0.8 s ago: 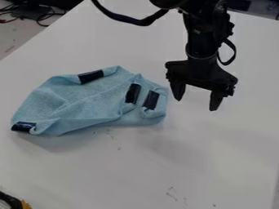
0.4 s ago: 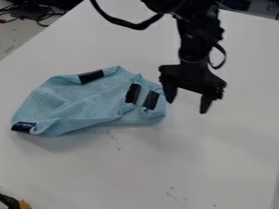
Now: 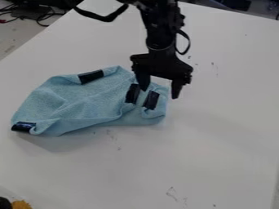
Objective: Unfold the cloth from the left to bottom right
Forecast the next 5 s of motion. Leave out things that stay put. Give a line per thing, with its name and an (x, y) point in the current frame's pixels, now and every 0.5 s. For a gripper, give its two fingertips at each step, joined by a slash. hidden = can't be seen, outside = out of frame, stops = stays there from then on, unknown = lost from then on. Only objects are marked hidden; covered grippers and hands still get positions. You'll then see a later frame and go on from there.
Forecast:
light blue cloth with black taped corners: (90, 102) (90, 102) (90, 102) (90, 102) (90, 102) (91, 103) (92, 103) (92, 104) (92, 108) (92, 114) (97, 120)
black robot gripper: (144, 91)/(174, 99) (132, 92)/(158, 97) (131, 95)/(150, 99) (130, 98)/(143, 101) (130, 101)/(136, 103) (134, 94)/(140, 95) (138, 86)/(144, 87) (140, 85)/(146, 86) (142, 97)/(147, 98) (145, 123)/(151, 124) (145, 152)/(154, 155)

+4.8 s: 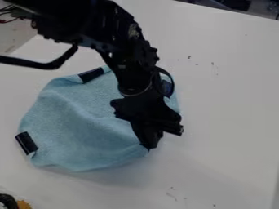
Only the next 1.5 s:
light blue cloth with black taped corners: (95, 117) (100, 123) (106, 130) (111, 137)
black robot gripper: (147, 148)/(153, 148) (142, 159)/(155, 165) (137, 169)/(157, 182) (131, 180)/(159, 199)

